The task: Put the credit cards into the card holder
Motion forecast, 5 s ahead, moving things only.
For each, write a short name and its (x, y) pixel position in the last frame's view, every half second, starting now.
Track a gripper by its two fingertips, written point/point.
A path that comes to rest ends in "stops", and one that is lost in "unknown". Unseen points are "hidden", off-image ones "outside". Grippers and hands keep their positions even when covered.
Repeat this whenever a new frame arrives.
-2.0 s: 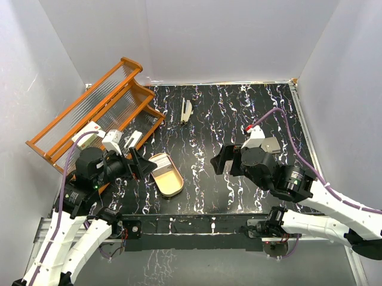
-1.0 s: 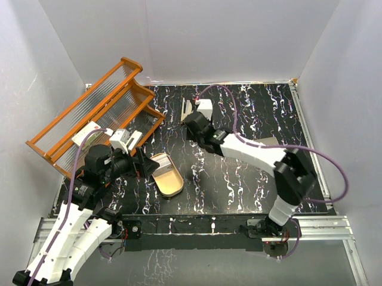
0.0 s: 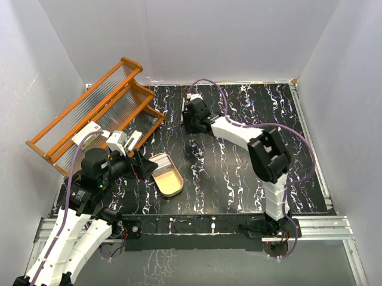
grey card holder with blue sleeves: hidden hidden (267, 147) (265, 146) (252, 148) (229, 154) (222, 163) (215, 172) (215, 172) (215, 172) (209, 172)
robot's left gripper: (140, 161)/(157, 164) (142, 156)/(160, 159) (149, 158)/(165, 163) (149, 158)/(165, 164) (149, 158)/(165, 164) (146, 158)/(163, 164) (139, 155)/(158, 160) stops
robot's right gripper: (186, 131)/(195, 129) (212, 125)/(222, 124) (261, 133)/(271, 137) (267, 142)/(276, 146) (255, 143)/(264, 145) (216, 155)/(225, 153) (213, 171)/(222, 168) (211, 165)/(219, 164) (212, 171)/(220, 170) (217, 170)/(219, 170) (217, 168)/(220, 168)

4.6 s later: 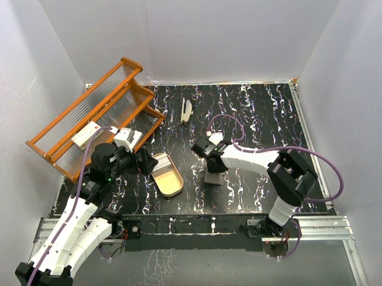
grey card holder with blue sleeves: (215, 172) (207, 171) (198, 171) (190, 170) (202, 166) (211, 163) (215, 163) (216, 166) (214, 168) (208, 167) (209, 166)
robot's left gripper: (139, 156)/(157, 160) (142, 157)/(159, 159) (149, 159)/(165, 159) (152, 160)/(166, 158) (157, 162)/(171, 160) (175, 162)/(189, 161) (189, 157)/(202, 156) (197, 158)/(208, 157) (197, 156)/(210, 156) (192, 158)/(206, 159) (190, 161)/(204, 162)
robot's right gripper: (217, 170)/(219, 170) (216, 167)/(218, 166) (204, 155)/(206, 155) (196, 153)/(198, 153) (220, 154)/(221, 155) (235, 157)/(237, 157) (237, 159)/(239, 159) (234, 161)/(236, 162) (219, 155)/(220, 155) (224, 155)/(226, 156) (232, 160)/(233, 161)

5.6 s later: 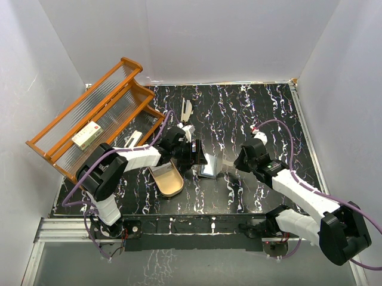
grey card holder with blue sleeves: (211, 166) (213, 166) (211, 169) (207, 174) (205, 178) (207, 180) (209, 183) stops
robot's left gripper: (194, 163)/(207, 163) (199, 166)/(207, 165) (203, 166)/(204, 166) (196, 177)/(198, 177) (194, 177)/(195, 177) (197, 179)/(199, 179) (197, 181)/(199, 181) stops
robot's right gripper: (235, 162)/(237, 163) (238, 164)/(239, 164) (234, 161)/(240, 163) (219, 154)/(226, 156) (204, 169)/(211, 170) (208, 177)/(214, 178) (205, 174)/(213, 177) (201, 172)/(210, 176) (202, 174)/(210, 177) (204, 174)/(210, 177) (205, 175)/(211, 178)

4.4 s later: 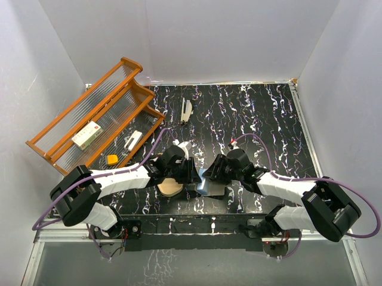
grey card holder with blue sleeves: (210, 184) (210, 184) (210, 184) (209, 181) (209, 179) (207, 177) (204, 175) (204, 175) (210, 174) (212, 177) (212, 179)
robot's left gripper: (197, 181)/(201, 181) (197, 182)/(201, 182) (198, 181)/(199, 181) (200, 177)/(201, 177) (199, 175)/(203, 174) (183, 167)/(194, 166) (183, 168)/(193, 168) (188, 173)/(191, 173) (199, 173)/(200, 173) (194, 180)/(198, 179) (176, 167)/(195, 163)
robot's right gripper: (203, 174)/(210, 177) (205, 175)/(211, 178) (215, 173)/(223, 176) (209, 163)/(218, 165) (206, 172)/(218, 176) (202, 173)/(215, 177) (199, 171)/(212, 175) (200, 171)/(212, 175) (203, 165)/(216, 169) (207, 171)/(221, 175) (206, 172)/(221, 175)

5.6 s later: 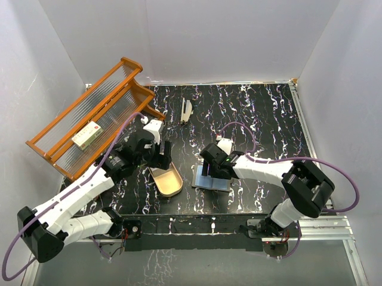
robot's left gripper: (152, 155)/(170, 159) (154, 155)/(167, 167) (154, 156)/(166, 168) (152, 157)/(162, 168) (151, 158)/(161, 169) (149, 157)/(158, 167) (146, 155)/(157, 166) (146, 155)/(156, 165) (147, 157)/(155, 164) (149, 158)/(153, 163) (148, 157)/(156, 166)

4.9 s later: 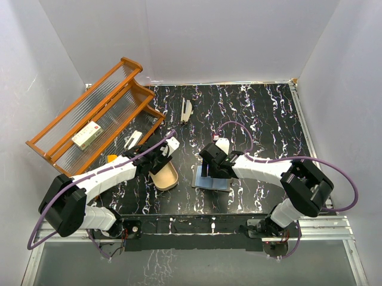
beige oval tray: (162, 169) (162, 167) (162, 166) (162, 166) (162, 166) (163, 166) (167, 167) (171, 167) stops
stack of credit cards: hidden hidden hidden hidden (156, 157) (158, 157) (163, 157) (171, 156) stops
robot's left gripper: (148, 157)/(155, 165) (149, 157)/(153, 162) (149, 157)/(153, 161) (143, 155)/(154, 158) (139, 171)/(151, 170) (147, 172)/(154, 172) (154, 172)/(157, 172) (159, 166)/(161, 167) (155, 155)/(167, 157) (156, 161)/(168, 162) (141, 163)/(154, 162)
robot's right gripper: (206, 173)/(221, 174) (206, 173)/(221, 174) (206, 173)/(221, 174) (206, 173)/(220, 174) (203, 175)/(218, 176) (203, 177)/(218, 177) (204, 178)/(219, 177) (204, 178)/(219, 178) (204, 176)/(218, 176) (200, 167)/(214, 165) (189, 158)/(200, 150)

